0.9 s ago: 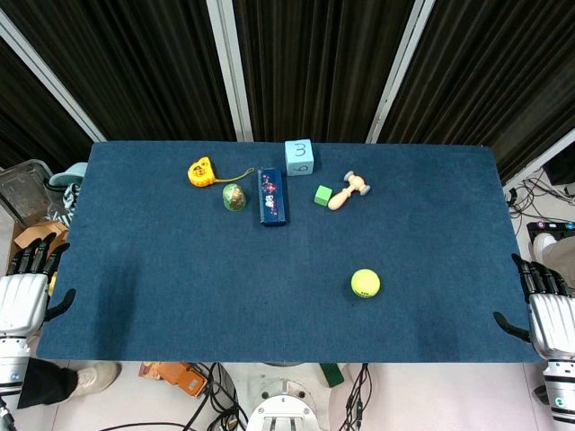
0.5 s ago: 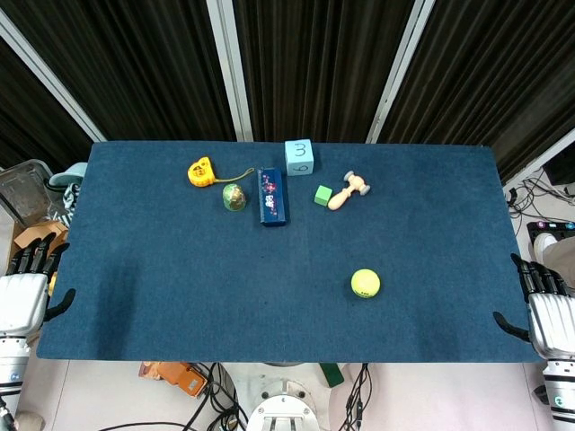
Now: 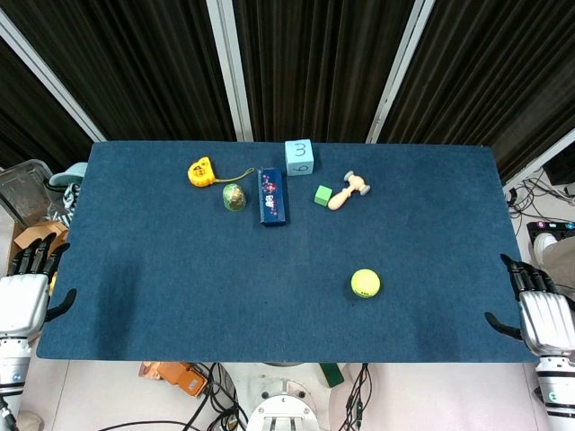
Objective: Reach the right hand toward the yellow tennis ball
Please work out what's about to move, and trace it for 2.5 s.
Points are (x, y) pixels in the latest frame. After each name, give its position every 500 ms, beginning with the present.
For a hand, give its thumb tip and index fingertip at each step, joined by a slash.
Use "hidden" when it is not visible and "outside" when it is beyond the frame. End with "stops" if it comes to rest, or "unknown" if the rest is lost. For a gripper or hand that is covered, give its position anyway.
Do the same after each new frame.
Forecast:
yellow tennis ball: (365, 283) (365, 283) (365, 283) (380, 263) (405, 231) (430, 199)
right robot hand: (487, 314)/(502, 255) (418, 303)/(411, 248) (380, 302)/(361, 251) (384, 284)/(368, 237) (403, 251)/(396, 208) (423, 217)/(424, 179)

